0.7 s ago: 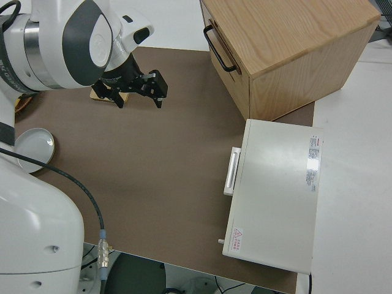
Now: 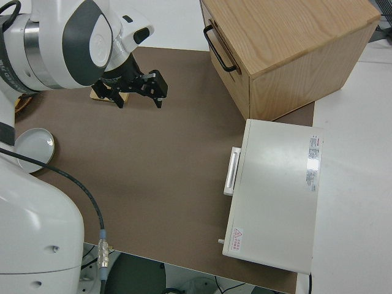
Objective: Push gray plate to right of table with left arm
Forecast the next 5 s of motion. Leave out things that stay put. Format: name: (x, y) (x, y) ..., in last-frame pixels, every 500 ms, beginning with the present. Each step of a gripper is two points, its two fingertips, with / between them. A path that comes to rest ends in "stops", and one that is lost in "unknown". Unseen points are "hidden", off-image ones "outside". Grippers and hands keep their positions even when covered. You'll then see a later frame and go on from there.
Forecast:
gray plate: (34, 150) (34, 150) (34, 150) (34, 150) (34, 150) (34, 150) (34, 150) (35, 149) (51, 148) (68, 147) (95, 149)
left gripper: outside outside outside (9, 141)/(0, 150) (18, 148)/(5, 156) (18, 149)/(8, 155) (18, 150)/(12, 154) (19, 151)/(16, 152) (35, 150)/(32, 152) (51, 149)/(49, 151) (77, 152)/(75, 154)

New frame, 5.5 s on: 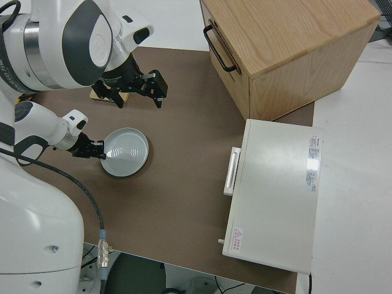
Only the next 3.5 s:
gray plate: (124, 152) (129, 154) (133, 155) stops
left gripper: (105, 156)/(103, 158) (109, 155)/(100, 157) (113, 153)/(98, 157) (100, 146)/(81, 150) (56, 129)/(35, 133) (32, 119)/(11, 123) outside outside

